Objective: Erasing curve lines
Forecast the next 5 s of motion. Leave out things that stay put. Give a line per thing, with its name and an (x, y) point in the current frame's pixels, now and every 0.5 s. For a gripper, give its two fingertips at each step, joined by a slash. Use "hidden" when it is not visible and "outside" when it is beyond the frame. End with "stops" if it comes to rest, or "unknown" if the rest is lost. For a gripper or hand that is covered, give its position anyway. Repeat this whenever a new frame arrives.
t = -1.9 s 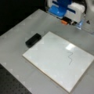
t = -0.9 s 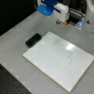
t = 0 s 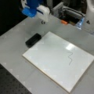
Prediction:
gripper: (33, 18)/(42, 23) (30, 21)/(39, 26) (29, 24)/(38, 29) (28, 27)/(37, 32) (27, 30)/(36, 34) (27, 32)/(36, 37) (28, 33)/(35, 38) (29, 35)/(36, 40) (29, 35)/(36, 41) (29, 37)/(36, 42) (29, 37)/(36, 42)

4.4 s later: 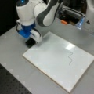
black whiteboard eraser: (33, 40) (33, 40) (33, 40) (34, 40) (34, 40) (34, 40) (36, 35) (42, 34) (50, 35) (55, 37) (58, 40)
gripper: (29, 36)/(36, 42) (29, 37)/(36, 42) (30, 37)/(37, 43) (30, 37)/(37, 43) (31, 39)/(35, 42) (31, 39)/(35, 42) (33, 33)/(37, 37) (38, 31)/(43, 35) (48, 32)/(52, 36) (53, 35)/(56, 39) (57, 36)/(58, 41)

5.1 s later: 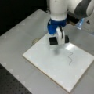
black whiteboard eraser: (59, 40) (63, 45) (67, 46) (69, 46) (69, 47) (68, 49) (68, 49) (69, 50) (70, 53) (71, 56) (70, 60)
gripper: (58, 37)/(59, 42) (62, 41)/(63, 46) (66, 43)/(67, 48) (68, 43)/(69, 47) (68, 43)/(69, 48) (67, 46)/(68, 50) (67, 46)/(68, 51) (68, 47)/(69, 51) (69, 49)/(70, 54) (69, 53)/(71, 57) (69, 57)/(70, 62)

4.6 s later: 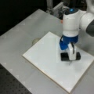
black whiteboard eraser: (71, 57) (70, 60) (70, 64) (71, 68) (72, 69) (70, 64) (69, 56) (66, 48) (59, 40) (51, 34) (43, 29)
gripper: (69, 53)/(71, 58) (69, 57)/(70, 62) (68, 61)/(70, 66) (69, 65)/(71, 70) (70, 66)/(71, 71) (68, 61)/(69, 66) (68, 52)/(70, 58) (64, 43)/(67, 49) (57, 36)/(61, 41) (49, 31)/(54, 35) (40, 25)/(46, 28)

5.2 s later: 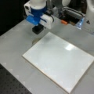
black whiteboard eraser: (40, 27) (36, 29) (34, 32) (35, 34) (34, 36) (34, 37) (35, 39) (35, 40) (35, 41) stops
gripper: (38, 25)/(43, 28) (33, 27)/(39, 29) (31, 30)/(36, 32) (32, 32)/(37, 34) (32, 33)/(37, 36) (32, 36)/(36, 39) (32, 37)/(37, 40) (32, 38)/(37, 41) (32, 38)/(37, 41) (31, 37)/(37, 42) (30, 37)/(38, 42)

